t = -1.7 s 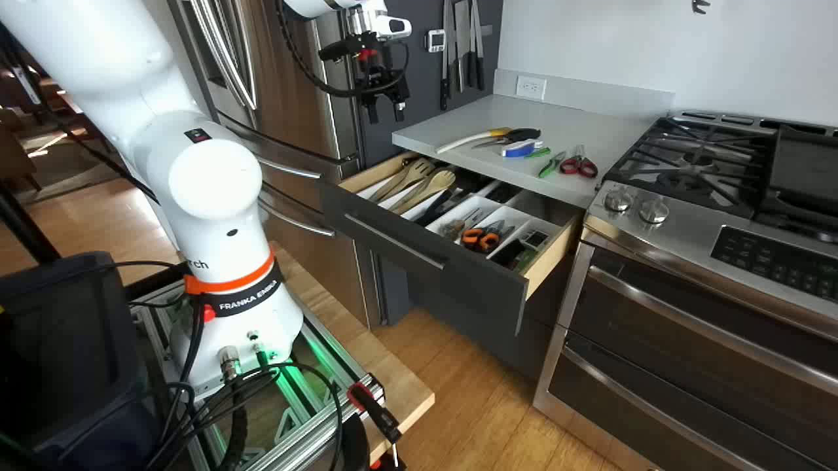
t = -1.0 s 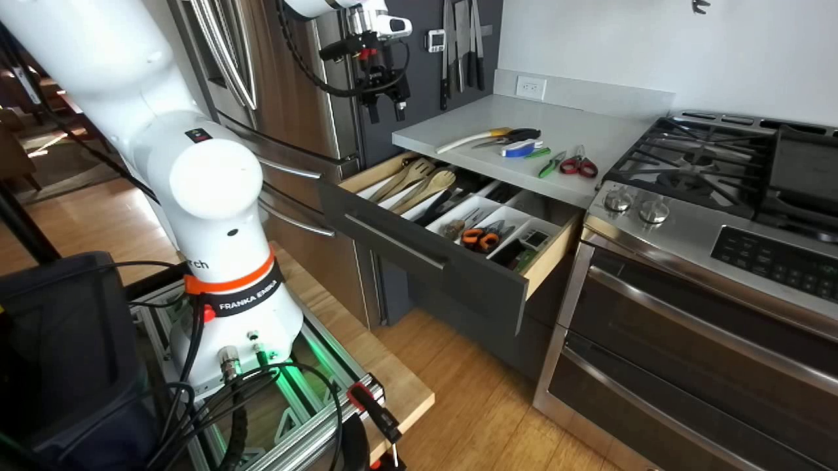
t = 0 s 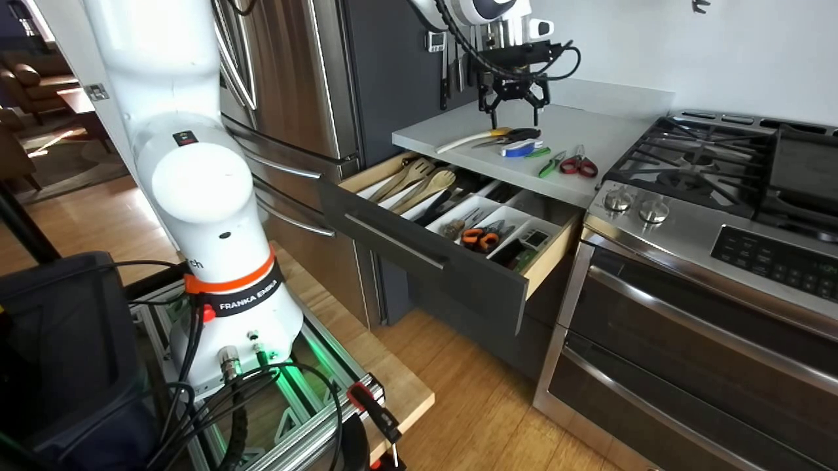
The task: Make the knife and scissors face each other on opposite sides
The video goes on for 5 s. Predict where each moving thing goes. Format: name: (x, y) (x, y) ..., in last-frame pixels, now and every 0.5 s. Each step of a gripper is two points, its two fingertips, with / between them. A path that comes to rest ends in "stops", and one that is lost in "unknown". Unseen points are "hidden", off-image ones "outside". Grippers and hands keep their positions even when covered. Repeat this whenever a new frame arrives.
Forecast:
gripper: (537, 125)/(498, 129) (551, 127)/(512, 129) (575, 132)/(537, 129) (588, 150)/(551, 146) (588, 159)/(566, 156) (591, 163)/(568, 160) (585, 163)/(575, 161) (595, 118)/(595, 118) (596, 94)/(595, 94) (587, 127)/(569, 124) (587, 152)/(565, 148)

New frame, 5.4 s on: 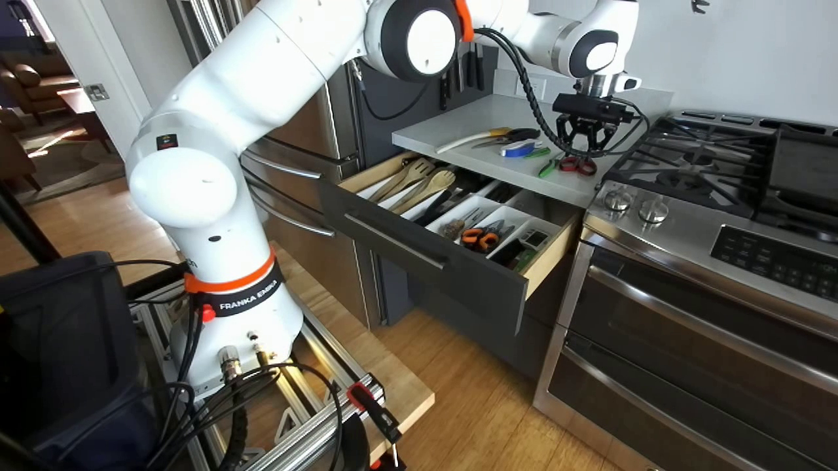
red-handled scissors: (579, 161) (579, 162) (579, 162) (587, 147) (596, 129) (593, 106) (567, 78) (520, 88) (516, 93) (489, 100) (480, 112)
gripper: (587, 161)/(569, 157) (586, 164)/(571, 160) (588, 168)/(572, 164) (587, 167)/(576, 165) (602, 130)/(591, 129) (601, 105)/(589, 105) (577, 76)/(566, 77) (524, 86)/(515, 88) (521, 93)/(512, 95) (494, 101)/(486, 102) (481, 112)/(474, 114)

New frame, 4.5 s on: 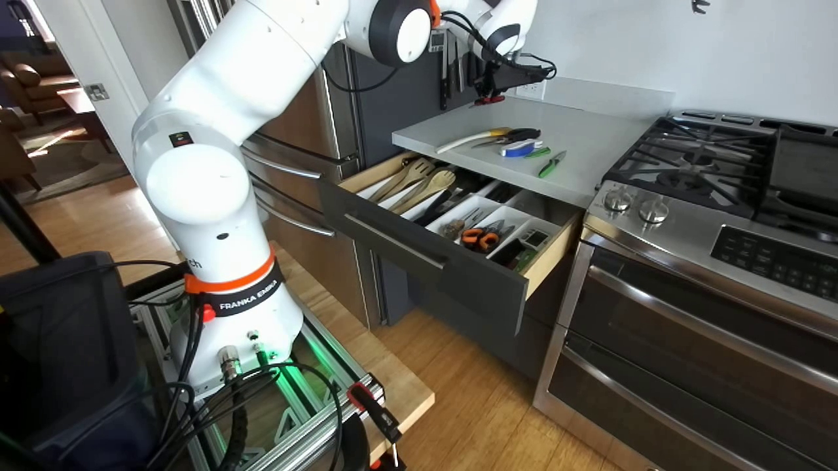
red-handled scissors: (487, 101) (480, 113) (473, 126) stops
gripper: (493, 101)/(485, 103) (481, 113)/(474, 115) (478, 126)/(471, 128) (479, 124)/(467, 127) (515, 110)/(489, 114) (545, 140)/(513, 137) (551, 144)/(517, 138) (557, 156)/(525, 151) (556, 162)/(528, 155) (569, 168)/(539, 161) (562, 168)/(546, 165)

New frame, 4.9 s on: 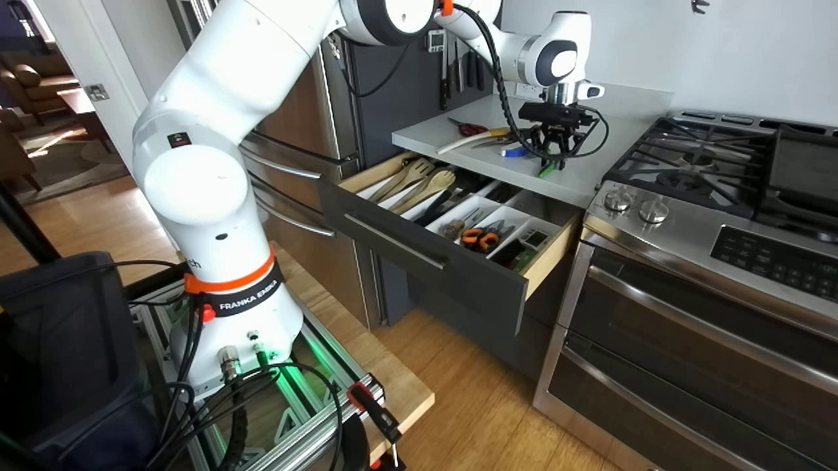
green-handled knife: (551, 164) (562, 159) (574, 154) (582, 150) (578, 150) (573, 154) (576, 158) (574, 162) stops
gripper: (563, 169)/(545, 165) (559, 165)/(552, 164) (588, 154)/(579, 155) (590, 151)/(581, 152) (582, 149)/(574, 150) (577, 155)/(570, 157) (583, 160)/(577, 162) (579, 163)/(573, 166) stops

